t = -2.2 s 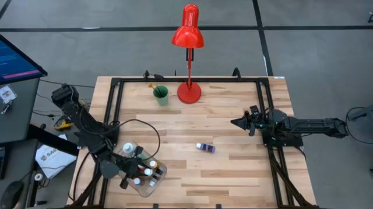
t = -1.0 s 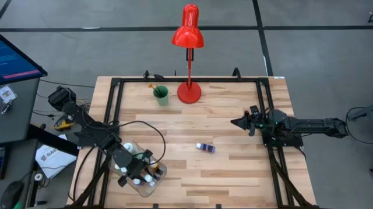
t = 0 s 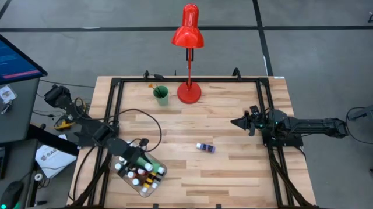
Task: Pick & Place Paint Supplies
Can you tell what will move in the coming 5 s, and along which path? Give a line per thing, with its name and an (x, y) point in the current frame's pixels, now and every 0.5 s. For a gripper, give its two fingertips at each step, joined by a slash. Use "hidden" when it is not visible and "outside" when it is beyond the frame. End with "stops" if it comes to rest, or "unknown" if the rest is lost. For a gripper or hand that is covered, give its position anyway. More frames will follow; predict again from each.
purple paint bottle with white cap: (206, 147) (206, 147) (206, 147) (206, 147) (206, 147) (206, 147) (206, 148) (206, 148) (194, 151) (164, 155) (142, 162)
black paint bottle with white cap: (144, 164) (147, 178) (148, 181) (143, 184) stops
robot's left gripper: (150, 166)/(148, 170) (151, 180)/(148, 183) (155, 180)/(150, 186) (162, 159)/(157, 169) (193, 135)/(191, 145) (202, 141)/(199, 150) (200, 144)/(197, 152) (199, 146)/(199, 149) (195, 146)/(195, 149) (150, 152)/(149, 154) (131, 159)/(132, 161)

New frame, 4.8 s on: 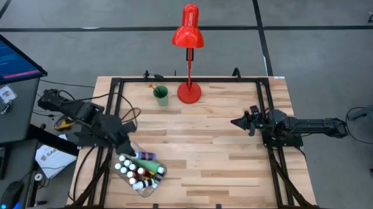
purple paint bottle with white cap: (145, 156) (138, 171) (138, 179) (139, 184) (141, 187) (143, 189) (147, 188) (151, 186) stops
robot's left gripper: (135, 154)/(135, 156) (129, 169)/(130, 171) (131, 178)/(133, 180) (133, 182)/(136, 183) (135, 187)/(138, 189) (138, 187)/(142, 189) (138, 186)/(144, 189) (137, 187)/(142, 189) (132, 139)/(132, 139) (102, 112)/(102, 112) (128, 130)/(128, 130)

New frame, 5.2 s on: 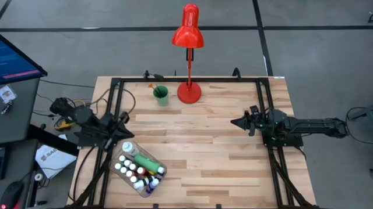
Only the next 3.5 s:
robot's left gripper: (134, 136)/(134, 136) (139, 145)/(139, 145) stops

